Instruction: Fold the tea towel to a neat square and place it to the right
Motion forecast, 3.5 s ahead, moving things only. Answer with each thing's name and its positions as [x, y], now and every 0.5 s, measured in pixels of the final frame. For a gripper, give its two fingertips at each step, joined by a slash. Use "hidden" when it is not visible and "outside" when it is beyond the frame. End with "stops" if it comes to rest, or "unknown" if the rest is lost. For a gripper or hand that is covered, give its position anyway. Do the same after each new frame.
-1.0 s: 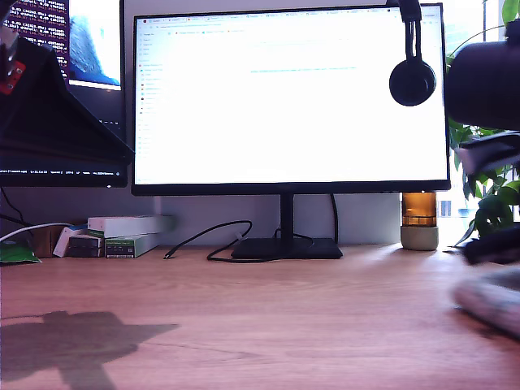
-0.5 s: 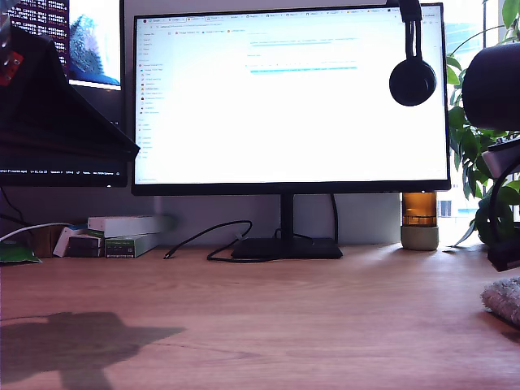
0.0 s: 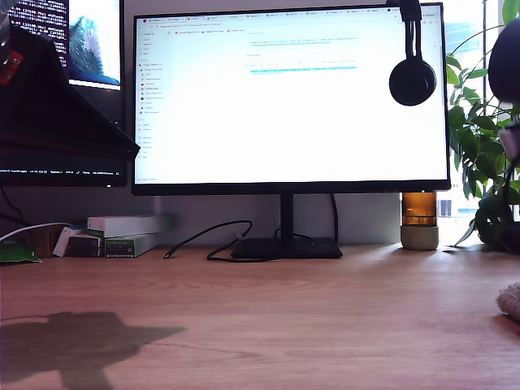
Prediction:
left gripper: [140, 147]/[135, 157] [131, 138]/[126, 146] [94, 136]/[89, 140] [63, 142]/[57, 146] outside outside outside outside

